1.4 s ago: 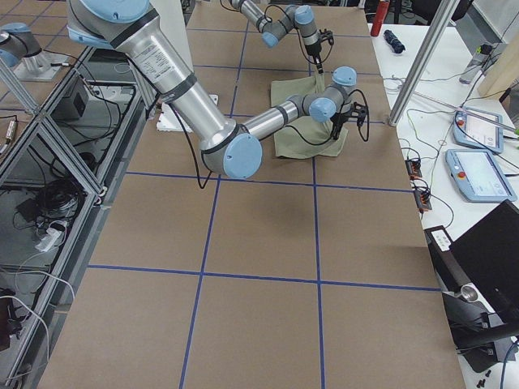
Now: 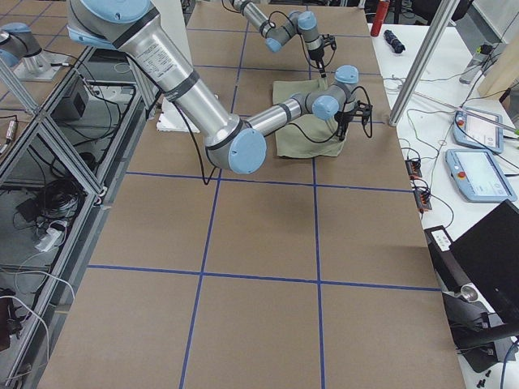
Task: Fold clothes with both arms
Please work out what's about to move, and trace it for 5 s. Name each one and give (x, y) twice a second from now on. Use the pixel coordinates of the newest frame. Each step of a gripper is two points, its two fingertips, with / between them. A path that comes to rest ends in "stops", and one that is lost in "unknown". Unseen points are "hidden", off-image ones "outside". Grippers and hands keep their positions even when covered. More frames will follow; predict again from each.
olive green shirt: (308, 119) (308, 120) (308, 120) (308, 121) (308, 121) (308, 121) (297, 127) (287, 132) (276, 138) (266, 141) (257, 143)
robot's left gripper: (323, 77)/(323, 77) (323, 76)/(324, 78) (322, 69)/(324, 78) (320, 66)/(323, 75) (320, 65)/(323, 73) (320, 64)/(322, 73) (319, 64)/(322, 73) (318, 62)/(321, 70) (317, 60)/(320, 69) (313, 61)/(315, 69) (285, 80)/(288, 87)
robot's right gripper: (342, 139)/(341, 140) (341, 138)/(339, 143) (333, 132)/(329, 146) (298, 135)/(295, 151) (284, 144)/(281, 159) (283, 148)/(280, 160) (282, 154)/(281, 155) (267, 157)/(267, 157) (224, 154)/(224, 154) (199, 147)/(198, 153) (230, 132)/(227, 149)

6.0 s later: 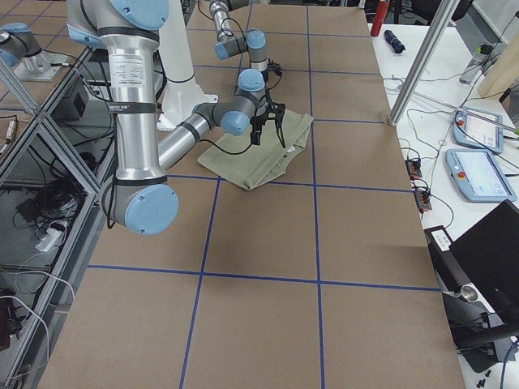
olive green shirt: (257, 143) (258, 142) (259, 141) (260, 139) (281, 127) (301, 114) (304, 116) stops
robot's left gripper: (260, 100)/(266, 107) (261, 99)/(266, 106) (262, 102)/(264, 104) (274, 97)/(274, 98) (302, 84)/(303, 85) (330, 86)/(330, 87) (348, 94)/(349, 95) (351, 92)/(354, 96) (347, 78)/(351, 86) (326, 64)/(327, 70) (311, 54)/(311, 59)
robot's right gripper: (262, 125)/(258, 144) (263, 125)/(258, 144) (263, 125)/(259, 144) (264, 126)/(259, 144) (265, 125)/(260, 144) (267, 125)/(262, 144) (268, 126)/(263, 145) (269, 126)/(265, 145) (276, 126)/(271, 144) (283, 121)/(280, 137) (283, 114)/(282, 127)

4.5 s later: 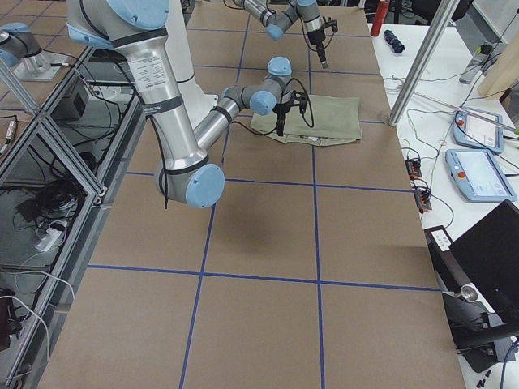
robot's left gripper: (324, 63)/(325, 69) (311, 53)/(311, 59) (308, 53)/(308, 59) (306, 56)/(306, 62) stops
robot's right gripper: (283, 120)/(281, 136) (283, 114)/(282, 127) (271, 115)/(271, 126) (269, 120)/(270, 131) (265, 124)/(265, 134) (262, 126)/(263, 136) (258, 133)/(259, 144) (254, 138)/(256, 149) (265, 126)/(267, 137) (269, 123)/(273, 134) (266, 127)/(270, 138)

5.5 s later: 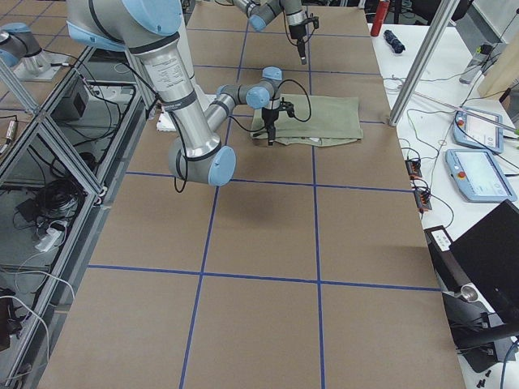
robot's left gripper: (304, 59)/(304, 65) (302, 61)/(303, 66) (302, 61)/(302, 66) (302, 58)/(302, 64) (301, 54)/(301, 58) (301, 52)/(300, 56) stops
robot's right gripper: (267, 134)/(270, 144) (267, 144)/(271, 155) (276, 138)/(280, 150) (291, 120)/(295, 132) (307, 124)/(312, 135) (312, 131)/(318, 142) stops

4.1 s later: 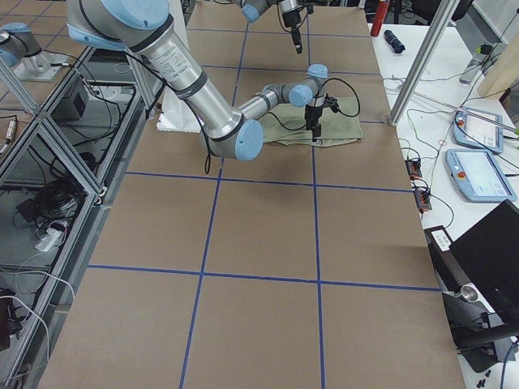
robot's right gripper: (308, 131)/(314, 142) (308, 132)/(314, 143) (309, 133)/(315, 144) (310, 137)/(316, 149) (314, 140)/(320, 152) (318, 143)/(325, 155) (329, 128)/(336, 139) (342, 129)/(350, 139) (343, 131)/(352, 141) stops

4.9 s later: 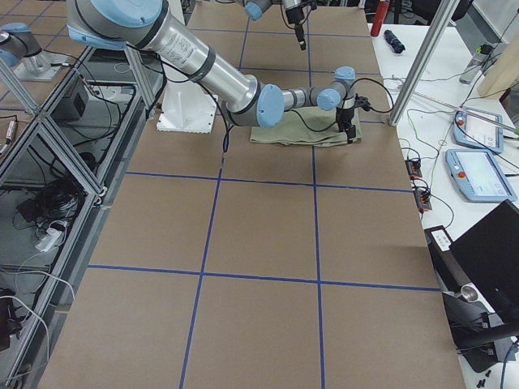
robot's left gripper: (304, 47)/(303, 51) (304, 46)/(304, 49) (304, 46)/(304, 49) (304, 48)/(304, 51) (290, 65)/(292, 69) (266, 85)/(271, 90) (264, 90)/(269, 96) (262, 90)/(267, 97) (260, 91)/(265, 99) (260, 93)/(265, 100) (262, 96)/(264, 99)
robot's right gripper: (341, 133)/(349, 143) (343, 137)/(351, 147) (351, 143)/(360, 153) (351, 133)/(360, 144) (332, 124)/(340, 136) (311, 121)/(317, 135) (305, 121)/(310, 135) (304, 123)/(309, 137) stops

